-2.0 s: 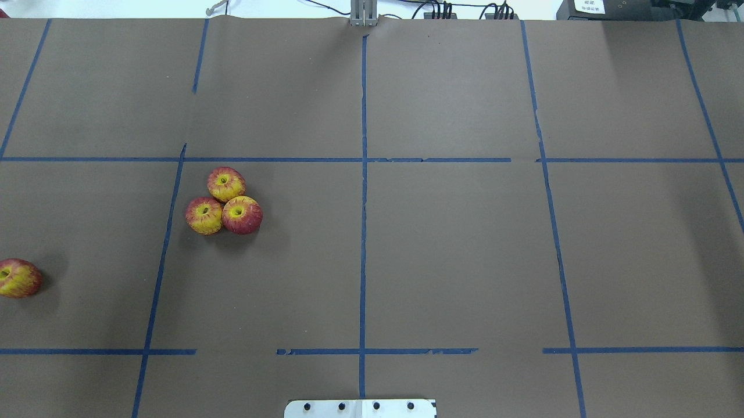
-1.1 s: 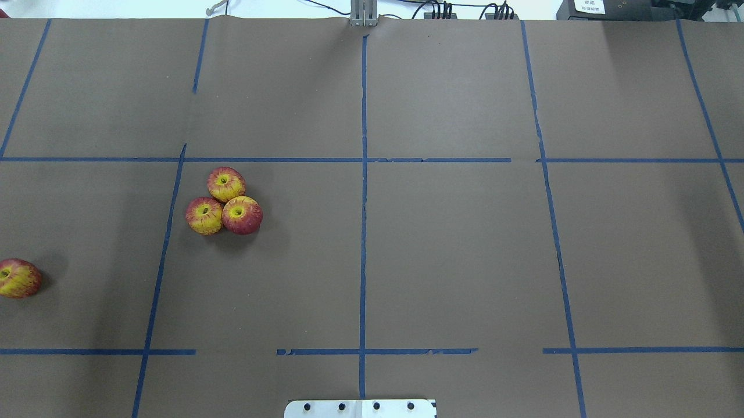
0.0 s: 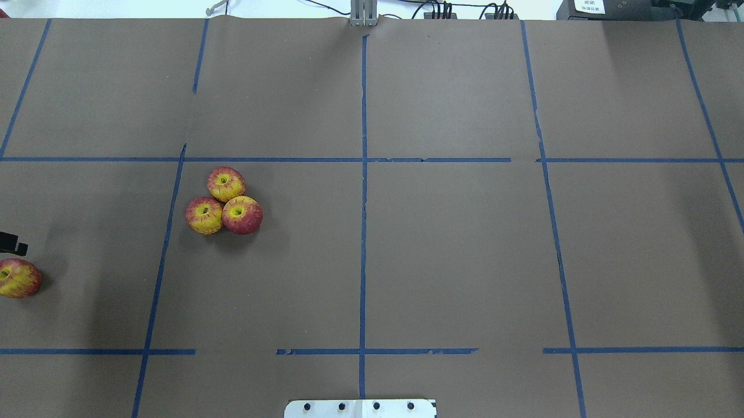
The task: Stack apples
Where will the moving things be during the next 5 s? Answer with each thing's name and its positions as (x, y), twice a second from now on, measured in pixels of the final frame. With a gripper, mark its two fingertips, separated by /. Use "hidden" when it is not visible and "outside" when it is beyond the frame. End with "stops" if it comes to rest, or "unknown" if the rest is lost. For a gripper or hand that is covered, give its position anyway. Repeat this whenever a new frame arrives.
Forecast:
red-yellow apple: (17, 279) (17, 279) (17, 279) (25, 273) (40, 262) (64, 246) (152, 186) (181, 172) (198, 185) (208, 194) (213, 196)
black gripper: (26, 251)/(0, 248) (30, 261)/(0, 258) (35, 271)/(0, 268) (46, 270)/(7, 268) (63, 262)/(19, 258) (88, 246)/(42, 242) (176, 185)/(130, 180) (204, 171)/(159, 167) (220, 184)/(176, 179) (230, 192)/(187, 188) (235, 195)/(192, 190)

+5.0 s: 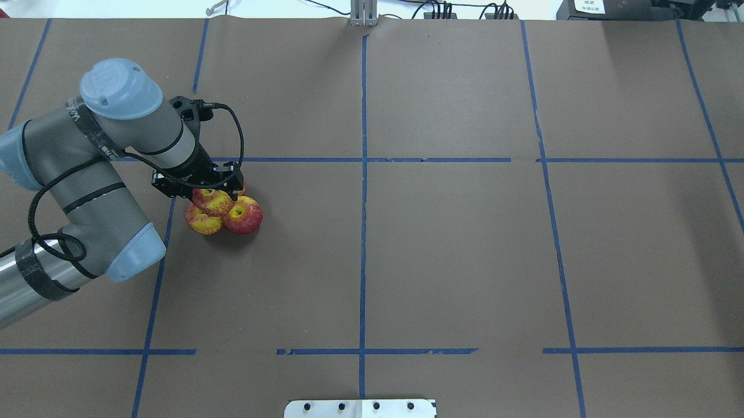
black gripper: (235, 195)/(192, 190) (240, 195)/(188, 190) (227, 182)/(172, 178) (147, 142)/(88, 139) (57, 129)/(0, 127) outside outside outside outside outside outside

